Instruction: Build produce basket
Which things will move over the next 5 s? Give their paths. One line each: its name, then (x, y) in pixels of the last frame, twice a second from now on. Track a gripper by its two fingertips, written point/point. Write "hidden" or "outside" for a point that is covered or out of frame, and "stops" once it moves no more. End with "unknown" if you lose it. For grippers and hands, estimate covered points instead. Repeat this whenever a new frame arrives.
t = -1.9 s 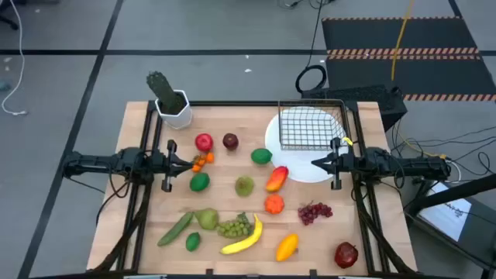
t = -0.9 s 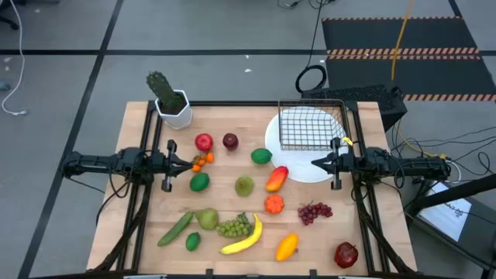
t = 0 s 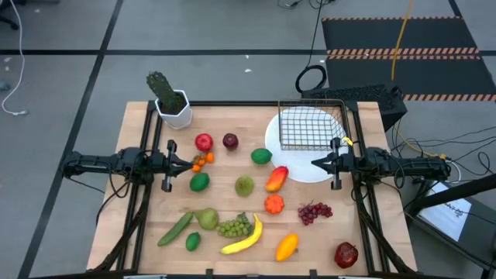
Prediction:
robot's left gripper: (194, 166)/(194, 168) (194, 166)/(194, 168) (194, 166)/(194, 168) (194, 166)/(194, 168) (194, 166)/(194, 168) (194, 166)/(194, 168) (194, 166)/(194, 168) (194, 166)/(194, 168) (184, 154)/(184, 154) (186, 138)/(186, 139) (217, 145)/(217, 145)
robot's right gripper: (311, 164)/(311, 164) (311, 164)/(311, 164) (310, 165)/(310, 165) (314, 152)/(314, 152) (300, 151)/(300, 151) (295, 150)/(295, 150) (294, 155)/(294, 155) (294, 156)/(294, 156) (292, 156)/(292, 156) (290, 160)/(290, 160) (290, 162)/(290, 162)

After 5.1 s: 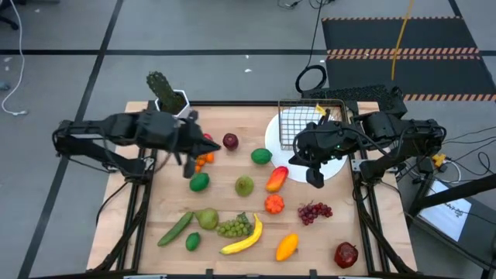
dark red apple: (346, 255) (346, 255) (346, 255) (346, 255) (346, 255) (346, 255) (346, 255) (346, 255) (345, 254) (344, 255) (339, 265)
robot's left gripper: (223, 148)/(223, 149) (232, 153)/(232, 153) (225, 152)/(225, 153) (221, 161)/(221, 162) (221, 165)/(221, 165) (221, 162)/(221, 163) (225, 164)/(225, 164) (242, 189)/(242, 189) (250, 197)/(250, 197) stops
robot's right gripper: (290, 162)/(290, 162) (290, 161)/(290, 161) (300, 181)/(300, 181) (305, 202)/(305, 202) (302, 220)/(305, 217) (334, 244)/(336, 237) (357, 263)/(349, 243) (361, 269)/(342, 248) (354, 263)/(337, 244) (353, 265)/(339, 246) (346, 275)/(337, 258)

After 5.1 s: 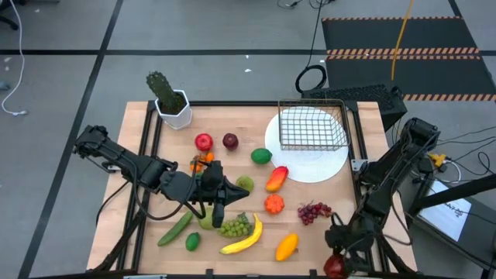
dark red apple: (337, 267) (321, 231) (304, 195) (293, 157) (314, 114) (325, 98) (323, 99) (323, 99) (320, 102) stops
robot's left gripper: (250, 194)/(250, 194) (250, 194)/(250, 194) (253, 183)/(253, 184) (258, 169)/(258, 170) (250, 165)/(250, 166) (247, 162)/(247, 164) (248, 156)/(248, 157) stops
robot's right gripper: (342, 277)/(335, 261) (320, 261)/(312, 250) (300, 227)/(291, 213) (298, 162)/(294, 144) (320, 122)/(319, 102) (328, 111)/(332, 86) (321, 114)/(332, 85) (320, 114)/(332, 85) (318, 117)/(328, 87) (322, 114)/(324, 91) (321, 112)/(319, 97)

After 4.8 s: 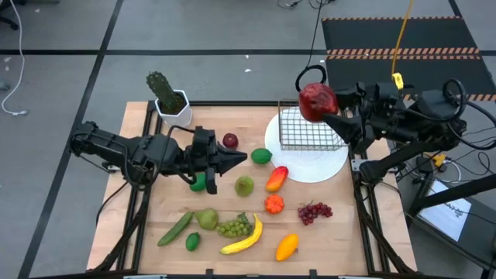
dark red apple: (318, 102) (315, 104) (313, 105) (308, 115) (314, 112) (321, 109) (322, 114) (323, 120) (324, 122) (323, 125) (321, 127)
robot's left gripper: (248, 156)/(248, 157) (248, 154)/(248, 155) (246, 156)/(246, 157) (242, 172)/(242, 174) (240, 174)/(240, 175) (243, 143)/(244, 144) (241, 116)/(241, 117) (239, 111)/(240, 112) (239, 111)/(240, 112) (240, 111)/(240, 111) (237, 123)/(238, 124)
robot's right gripper: (321, 113)/(321, 95) (319, 112)/(317, 98) (317, 110)/(315, 100) (311, 121)/(311, 114) (308, 116)/(315, 110) (320, 105)/(335, 100) (312, 120)/(326, 118) (316, 123)/(329, 120) (324, 122)/(338, 116) (324, 120)/(339, 112) (325, 117)/(341, 111)

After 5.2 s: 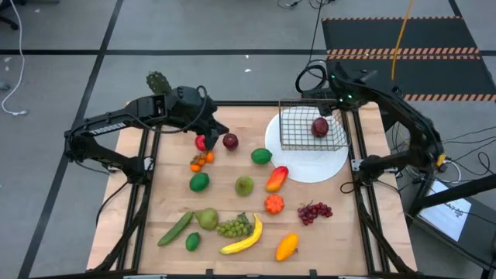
robot's left gripper: (228, 132)/(228, 132) (204, 150)/(205, 150) (198, 164)/(199, 165) (193, 152)/(201, 159) (195, 146)/(210, 157) (191, 142)/(208, 151) (195, 141)/(212, 150) (195, 139)/(213, 147) (195, 135)/(212, 142) stops
robot's right gripper: (324, 113)/(341, 108) (309, 111)/(322, 111) (283, 120)/(291, 117) (271, 134)/(281, 130) (276, 133)/(285, 125) (287, 117)/(297, 105) (290, 109)/(299, 96) (291, 113)/(299, 99) stops

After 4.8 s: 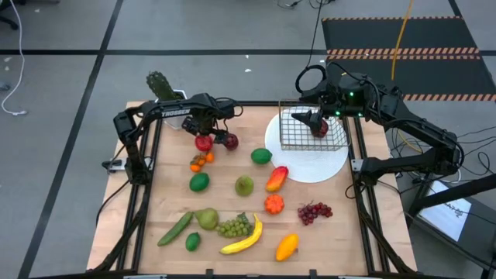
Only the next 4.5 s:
bright red apple: (204, 142) (201, 143) (204, 142) (205, 141) (212, 130) (226, 104) (240, 73) (250, 47) (249, 47) (252, 56)
robot's left gripper: (196, 136)/(213, 142) (191, 142)/(208, 148) (195, 140)/(212, 147) (197, 140)/(211, 146) (203, 132)/(217, 137) (217, 106)/(231, 109) (240, 77)/(250, 74) (248, 56)/(251, 53) (245, 48)/(249, 59) (249, 48)/(253, 73)
robot's right gripper: (292, 115)/(299, 100) (292, 116)/(298, 101) (292, 116)/(298, 100) (292, 116)/(298, 100) (292, 115)/(298, 100) (292, 114)/(299, 99) (292, 114)/(299, 98) (292, 113)/(299, 99) (290, 97)/(298, 90) (290, 88)/(298, 90)

